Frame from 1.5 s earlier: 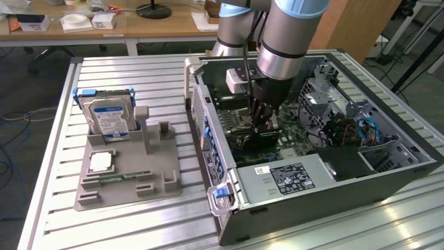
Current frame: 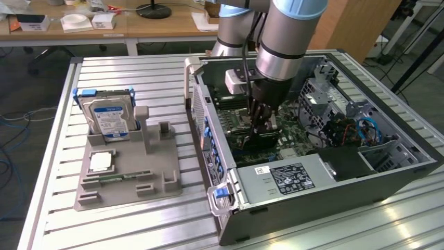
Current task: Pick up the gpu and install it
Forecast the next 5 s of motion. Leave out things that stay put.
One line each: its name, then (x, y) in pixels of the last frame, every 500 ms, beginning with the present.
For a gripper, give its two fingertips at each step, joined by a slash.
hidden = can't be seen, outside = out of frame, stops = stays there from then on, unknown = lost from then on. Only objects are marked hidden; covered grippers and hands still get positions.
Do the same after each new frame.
gripper: (253, 136)/(253, 136) (252, 136)/(252, 136) (252, 136)/(252, 136) (253, 132)/(253, 133) (252, 130)/(252, 130) (248, 130)/(248, 130) (239, 131)/(239, 131) (234, 131)/(234, 132) (230, 131)/(231, 131) (227, 131)/(227, 131) (224, 130)/(224, 131)

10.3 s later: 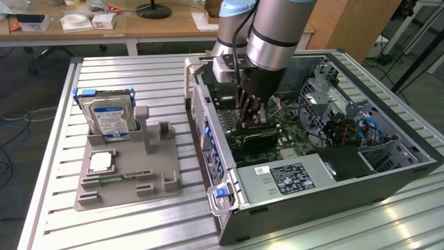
gripper: (240, 131)/(240, 131) (248, 132)/(248, 132) (254, 133)/(254, 133) (254, 133)/(255, 133) (254, 135)/(254, 135) (254, 135)/(254, 136) (254, 136)/(254, 136) (254, 136)/(254, 136) (254, 134)/(254, 135) (255, 131)/(255, 131) (256, 129)/(256, 129)

